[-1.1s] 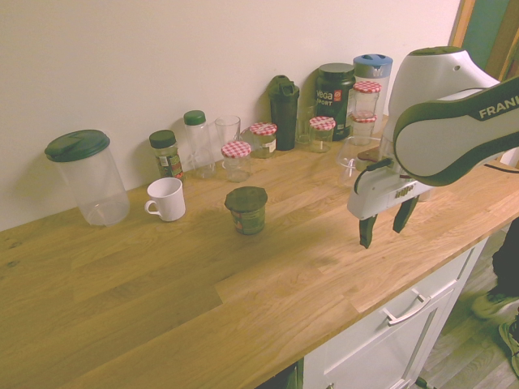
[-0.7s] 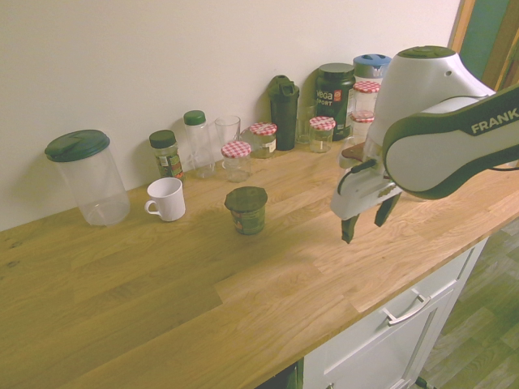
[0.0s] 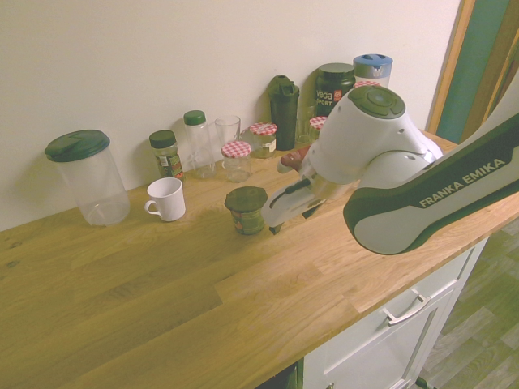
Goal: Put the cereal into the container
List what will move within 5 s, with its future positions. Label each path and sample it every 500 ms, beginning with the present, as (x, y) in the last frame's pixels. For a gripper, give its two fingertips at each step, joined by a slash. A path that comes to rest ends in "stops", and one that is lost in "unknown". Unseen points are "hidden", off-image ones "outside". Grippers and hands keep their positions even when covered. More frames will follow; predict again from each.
green cereal cup: (247, 211) (246, 211) (242, 211) (241, 211) (238, 211) (240, 199) (271, 159) (338, 135) (380, 142) (387, 155) (389, 164)
robot gripper: (274, 233)/(306, 217) (246, 232)/(279, 217) (230, 228)/(262, 214) (227, 225)/(259, 212) (224, 225)/(255, 212) (227, 212)/(256, 200) (258, 171)/(286, 162) (324, 144)/(353, 143) (367, 149)/(395, 151) (373, 162)/(401, 165) (375, 171)/(404, 174)

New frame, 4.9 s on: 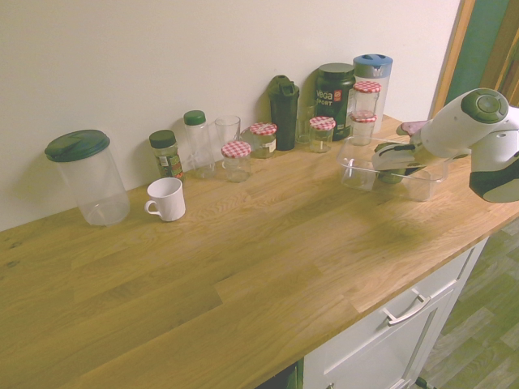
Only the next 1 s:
robot gripper: (376, 169)/(405, 173) (371, 176)/(401, 175) (372, 166)/(402, 151)

